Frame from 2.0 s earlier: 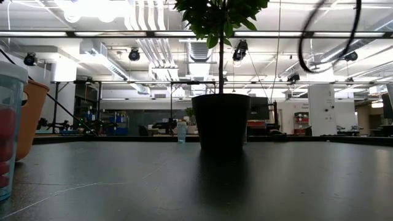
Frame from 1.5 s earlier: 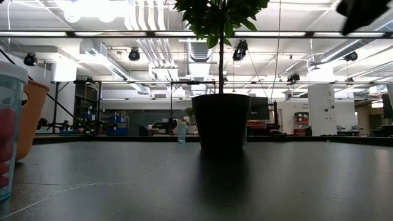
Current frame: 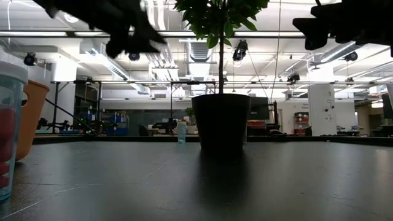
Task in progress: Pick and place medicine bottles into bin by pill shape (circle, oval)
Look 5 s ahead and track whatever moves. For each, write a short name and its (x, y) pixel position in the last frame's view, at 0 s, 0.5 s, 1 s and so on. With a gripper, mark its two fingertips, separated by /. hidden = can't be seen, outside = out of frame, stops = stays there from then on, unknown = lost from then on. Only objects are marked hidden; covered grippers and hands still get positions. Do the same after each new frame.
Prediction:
left gripper: (159, 52)/(166, 44) (152, 91)/(161, 88) (161, 114)/(170, 112) (162, 114)/(171, 111) (163, 113)/(171, 111) (165, 112)/(174, 108) (169, 117)/(181, 111) (172, 124)/(187, 118) (174, 131)/(189, 127) (174, 131)/(190, 128) (176, 131)/(187, 129)
right gripper: (294, 25)/(293, 21) (291, 9)/(290, 5) outside outside outside outside outside outside outside outside outside

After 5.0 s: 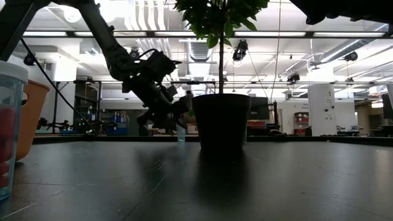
small pale blue medicine bottle: (181, 132) (181, 132) (177, 103) (170, 55) hidden hidden hidden hidden hidden hidden hidden
left gripper: (176, 131)/(187, 129) (176, 130)/(186, 128) (172, 100)/(181, 97) (166, 52)/(174, 44) outside outside outside outside outside outside outside

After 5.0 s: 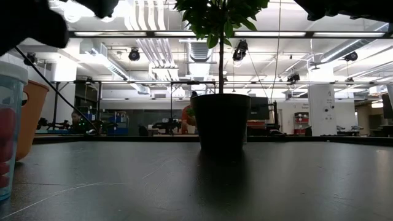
right gripper: outside outside outside outside outside outside outside outside outside (64, 41)/(54, 32) (30, 96)/(21, 86)

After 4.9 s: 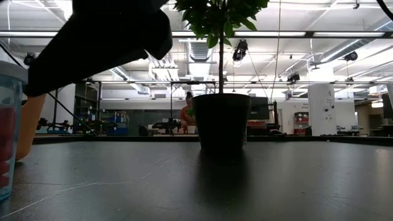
blue medicine bottle with red pills: (8, 130) (8, 130) (8, 130) (9, 116) (14, 82) (95, 36) hidden hidden hidden hidden hidden
right gripper: (32, 96)/(23, 88) (25, 96)/(12, 75) (17, 96)/(0, 61) (19, 84)/(0, 56) (29, 56)/(0, 26) outside outside outside outside outside outside

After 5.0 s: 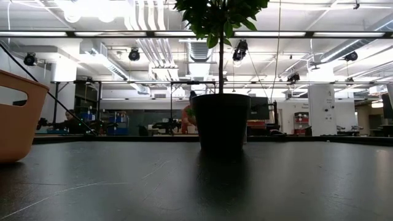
right gripper: outside outside outside outside outside outside (294, 74)/(290, 70) (273, 88)/(270, 86) (256, 108)/(249, 106) (250, 117)/(242, 116) (248, 123)/(239, 122)

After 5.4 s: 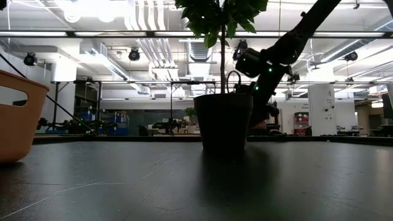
right gripper: (246, 128)/(236, 127) (244, 127)/(236, 126) (257, 110)/(249, 109) outside outside outside outside outside outside outside outside

